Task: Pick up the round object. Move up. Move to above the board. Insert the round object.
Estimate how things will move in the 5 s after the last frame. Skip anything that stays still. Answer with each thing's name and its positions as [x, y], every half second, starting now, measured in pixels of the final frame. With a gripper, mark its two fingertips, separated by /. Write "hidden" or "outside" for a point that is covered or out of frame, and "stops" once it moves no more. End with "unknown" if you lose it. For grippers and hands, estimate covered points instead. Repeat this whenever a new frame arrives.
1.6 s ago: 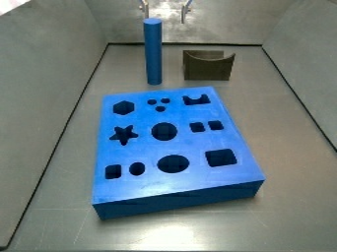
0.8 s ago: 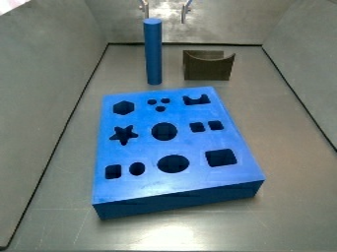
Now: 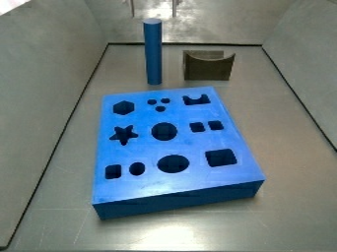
blue cylinder peg: [153, 52] [153, 51] [152, 50] [152, 50] [151, 49] [151, 49] [150, 48] [150, 48] stops
gripper: [173, 17]/[137, 17] [168, 36]/[133, 36] [158, 44]/[143, 45] stops

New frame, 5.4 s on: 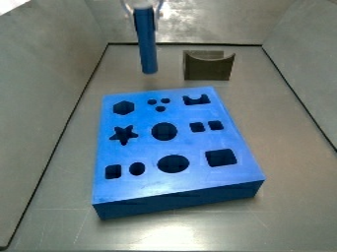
blue cylinder peg: [146, 40] [143, 19] [140, 7] [141, 6] [149, 6] [161, 9] [159, 13] [159, 22] [159, 48] [163, 72] [163, 85]
gripper: [156, 31]/[139, 32] [151, 1]/[133, 3] outside outside outside outside outside outside [184, 29]/[152, 28] [179, 56]/[149, 56] [183, 73]/[155, 73]

